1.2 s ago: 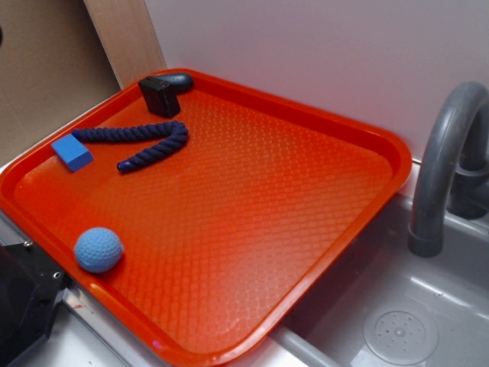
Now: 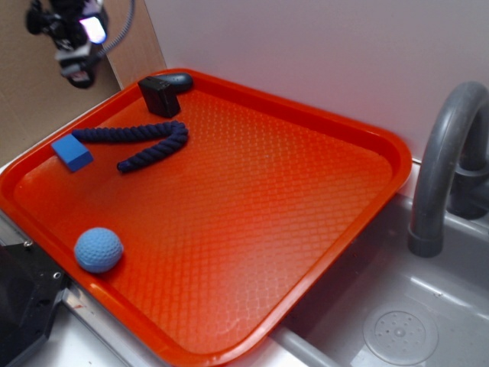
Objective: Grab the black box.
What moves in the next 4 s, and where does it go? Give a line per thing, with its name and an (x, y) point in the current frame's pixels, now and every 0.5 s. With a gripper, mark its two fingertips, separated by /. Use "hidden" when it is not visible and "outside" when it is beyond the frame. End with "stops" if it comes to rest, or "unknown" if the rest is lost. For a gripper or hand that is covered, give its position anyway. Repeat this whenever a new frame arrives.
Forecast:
black box: (159, 97) (159, 97) (159, 97) (159, 97) (158, 98) (157, 98) (153, 94) (92, 36) (50, 2)
robot's right gripper: (101, 42)/(94, 76) (129, 81)/(115, 109) (159, 60)/(144, 88) (177, 74)/(158, 102) (171, 87)/(149, 114) (170, 95)/(153, 119) (166, 83)/(154, 104) outside/(130, 25) outside

